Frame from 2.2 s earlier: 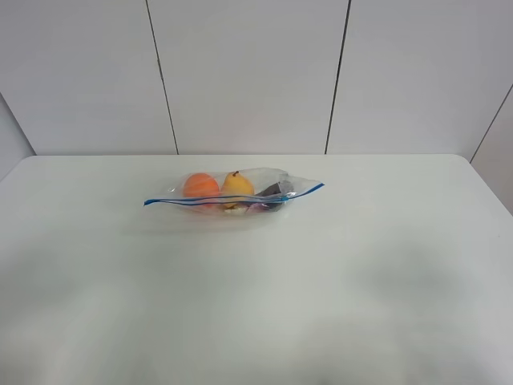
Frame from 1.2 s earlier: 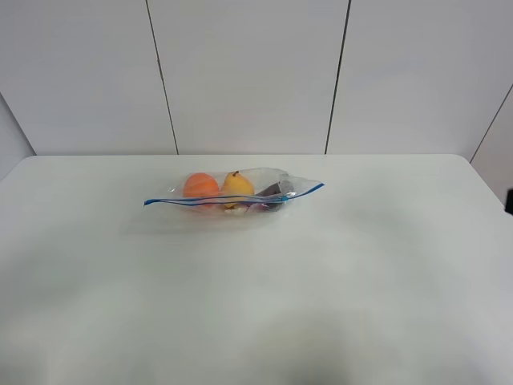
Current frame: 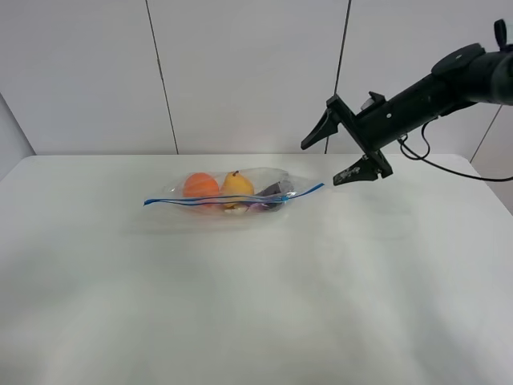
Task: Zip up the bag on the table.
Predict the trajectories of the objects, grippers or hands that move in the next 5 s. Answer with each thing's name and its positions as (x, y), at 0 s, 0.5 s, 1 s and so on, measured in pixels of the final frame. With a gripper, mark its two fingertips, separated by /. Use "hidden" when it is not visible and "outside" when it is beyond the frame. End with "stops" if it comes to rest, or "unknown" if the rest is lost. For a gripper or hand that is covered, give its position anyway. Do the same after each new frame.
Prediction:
clear zip bag with fruit: (232, 192) (232, 192) (232, 192) (232, 193) (232, 193) (227, 193) (218, 196) stops
right gripper: (301, 148)/(334, 184) (288, 180)/(311, 204) (293, 187)/(307, 201) (297, 192)/(303, 199) (298, 194)/(301, 197) (288, 193)/(290, 197) (266, 195)/(269, 199) stops

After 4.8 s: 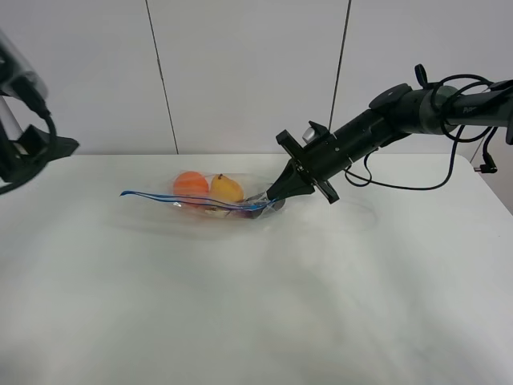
left gripper: (74, 140)/(79, 145) (199, 172)/(208, 192) (251, 190)/(259, 214) (260, 198)/(266, 216) (261, 204)/(264, 212) (261, 206)/(263, 209) (260, 205)/(261, 207) (257, 205)/(258, 207) (256, 205)/(256, 207) (249, 199)/(250, 201) (225, 182)/(226, 184)

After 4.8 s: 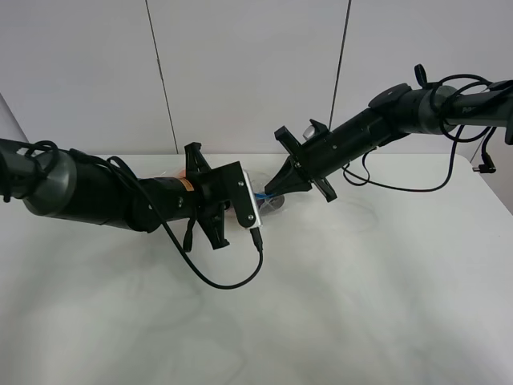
left gripper: (240, 190)/(240, 192) (203, 170)/(204, 172) (164, 158)/(165, 160) (149, 154)/(150, 156) (138, 155)/(140, 157) (125, 164)/(128, 167) (124, 158)/(135, 163) (75, 178)/(117, 176) (45, 196)/(99, 193) (4, 228)/(67, 224) (0, 353)/(5, 353)

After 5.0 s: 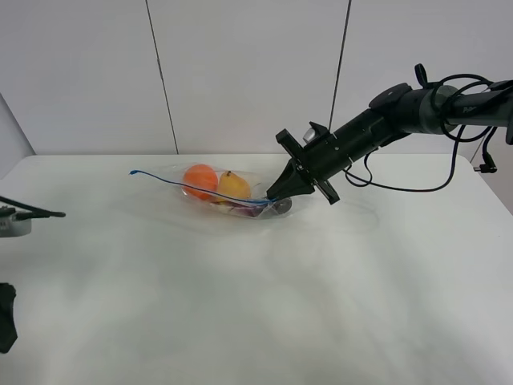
right gripper: (267, 195)/(269, 199) (267, 195)/(269, 199) (267, 195)/(269, 199) (267, 195)/(269, 199) (267, 195)/(269, 199) (280, 197)/(290, 199) (320, 193)/(360, 190) (362, 173)/(411, 172) (402, 196)/(462, 196) outside outside

